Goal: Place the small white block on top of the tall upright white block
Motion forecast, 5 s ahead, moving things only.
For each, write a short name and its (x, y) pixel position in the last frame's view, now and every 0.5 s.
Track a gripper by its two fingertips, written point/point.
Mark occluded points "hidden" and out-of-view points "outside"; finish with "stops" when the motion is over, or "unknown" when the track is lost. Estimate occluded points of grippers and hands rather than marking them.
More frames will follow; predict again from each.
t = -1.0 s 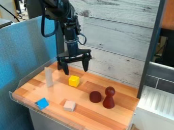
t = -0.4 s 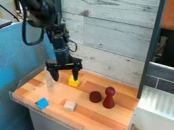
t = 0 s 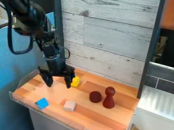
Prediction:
small white block: (69, 106) (69, 106) (69, 106) (69, 106) (69, 106) (66, 105) (60, 81) (53, 61) (50, 63) (47, 66) (47, 66)
black robot gripper: (50, 87)/(69, 88) (53, 99)/(71, 101) (59, 102)/(77, 104) (61, 103)/(78, 105) (61, 106)/(75, 108) (60, 106)/(72, 108) (54, 83)/(66, 82) (48, 64)/(60, 62) (44, 66)/(56, 64) (41, 68)/(53, 66) (41, 68)/(52, 67)

